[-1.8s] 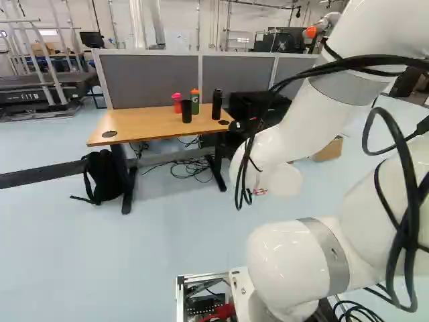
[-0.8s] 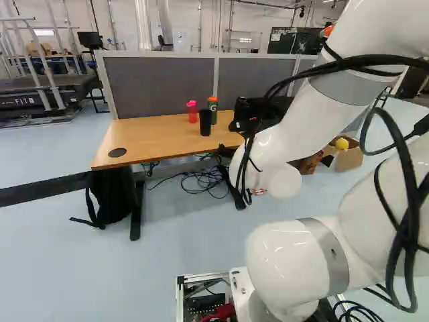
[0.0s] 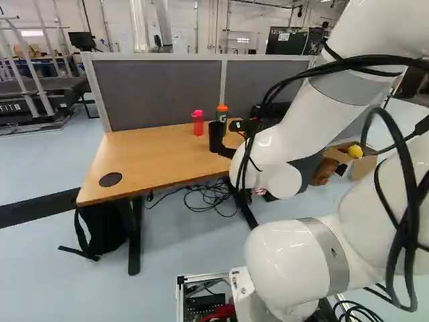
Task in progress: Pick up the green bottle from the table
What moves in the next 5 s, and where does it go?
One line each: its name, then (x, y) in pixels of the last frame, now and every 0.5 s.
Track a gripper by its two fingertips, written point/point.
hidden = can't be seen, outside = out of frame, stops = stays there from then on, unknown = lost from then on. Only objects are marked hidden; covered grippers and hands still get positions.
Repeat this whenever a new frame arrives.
robot's right gripper: (219, 143)/(248, 143) (216, 140)/(244, 139) (215, 132)/(242, 131) (215, 122)/(241, 122) (214, 120)/(240, 119) (213, 110)/(238, 110) (212, 104)/(236, 104) (211, 103)/(234, 103) (210, 106)/(233, 106) (210, 114)/(231, 114) (211, 117)/(232, 117)

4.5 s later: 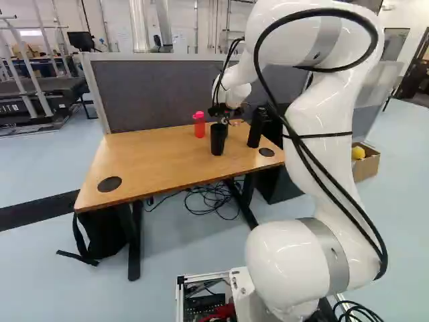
green bottle with orange cap: (223, 123) (224, 123) (224, 123) (225, 121) (226, 116) (227, 109) (231, 104) (234, 99) (238, 95) (242, 98) (244, 99)
robot's right gripper: (210, 114)/(231, 114) (211, 117)/(232, 117) (213, 116)/(228, 116) (216, 115)/(226, 115) (217, 111)/(227, 111) (219, 102)/(229, 102) (223, 93)/(234, 94) (226, 88)/(238, 88) (229, 84)/(241, 84) (231, 86)/(244, 86) (232, 87)/(246, 88)

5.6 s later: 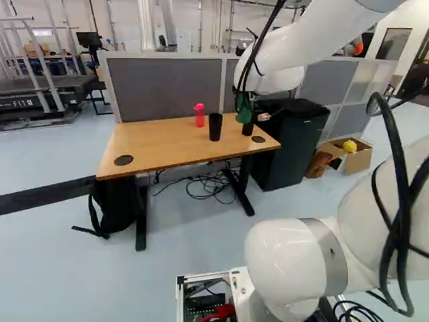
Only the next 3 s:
green bottle with orange cap: (245, 101) (246, 102) (245, 107) (244, 119) (241, 136) (239, 150) (239, 156)
robot's right gripper: (234, 89)/(248, 89) (235, 89)/(249, 90) (234, 94)/(248, 94) (231, 105)/(245, 105) (228, 121)/(242, 121) (227, 134)/(240, 134) (226, 141)/(240, 141)

